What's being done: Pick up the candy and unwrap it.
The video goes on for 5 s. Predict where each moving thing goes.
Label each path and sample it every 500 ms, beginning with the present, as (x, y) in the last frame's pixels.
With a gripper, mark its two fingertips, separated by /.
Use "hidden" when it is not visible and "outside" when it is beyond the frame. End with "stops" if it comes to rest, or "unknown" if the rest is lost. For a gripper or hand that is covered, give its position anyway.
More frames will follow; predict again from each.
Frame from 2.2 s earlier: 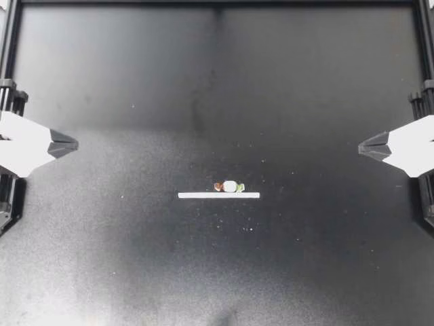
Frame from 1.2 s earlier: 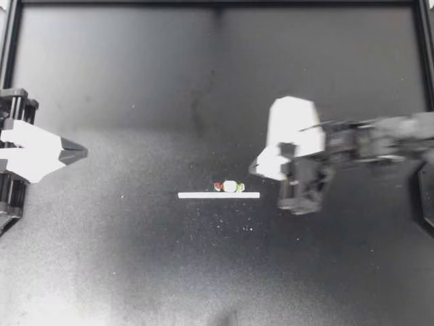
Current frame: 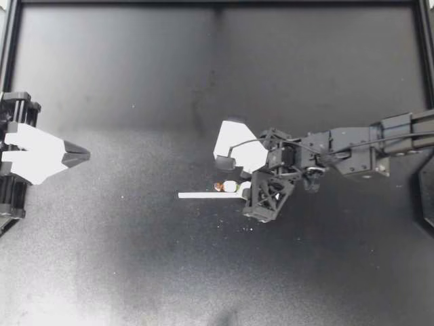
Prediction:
wrapped candy: (229, 187) (227, 188) (224, 189) (220, 183) (215, 177) (211, 172) stops
robot's left gripper: (79, 153)/(79, 157) (79, 154)/(79, 158) (90, 158)/(90, 162) (132, 149)/(130, 189) (180, 152)/(180, 191) (191, 156)/(191, 184) (191, 168)/(191, 168) (186, 169)/(186, 169) (185, 169)/(185, 169) (193, 170)/(193, 170) (184, 171)/(184, 171)
robot's right gripper: (237, 197)/(244, 168) (242, 186)/(244, 178) (237, 187)/(238, 184) (232, 175)/(232, 172) (226, 170)/(227, 168) (226, 170)/(227, 168) (229, 171)/(229, 168) (237, 172)/(238, 170) (241, 173)/(241, 171) (233, 171)/(233, 169) (236, 173)/(237, 171)

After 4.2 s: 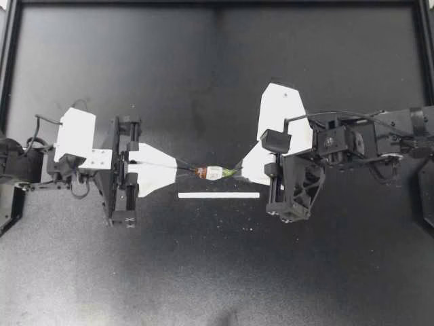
wrapped candy: (214, 173) (213, 172) (212, 172) (212, 171) (214, 170) (213, 152) (212, 138) (211, 139) (210, 141) stops
robot's left gripper: (185, 169)/(185, 169) (194, 172)/(194, 172) (185, 172)/(185, 172) (188, 172)/(188, 172) (188, 172)/(188, 172) (189, 166)/(189, 166) (189, 145)/(189, 145) (189, 152)/(189, 152) (188, 144)/(188, 144) stops
robot's right gripper: (241, 173)/(241, 171) (230, 171)/(231, 169) (235, 173)/(236, 171) (230, 172)/(231, 170) (234, 193)/(238, 154) (247, 186)/(247, 146) (241, 181)/(235, 139) (252, 128)/(244, 90) (244, 148)/(248, 112) (221, 173)/(225, 137) (218, 166)/(222, 130)

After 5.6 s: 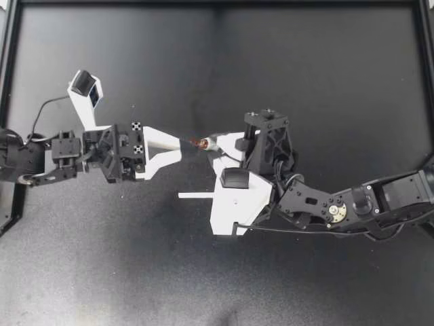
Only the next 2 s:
wrapped candy: (210, 144) (205, 149) (203, 153) (202, 163) (201, 175)
robot's left gripper: (189, 148)/(189, 148) (185, 155)/(185, 155) (180, 156)/(181, 161) (169, 155)/(178, 184) (192, 161)/(196, 201)
robot's right gripper: (211, 157)/(214, 132) (210, 152)/(210, 152) (208, 155)/(208, 155) (207, 160)/(207, 160) (208, 174)/(208, 174)

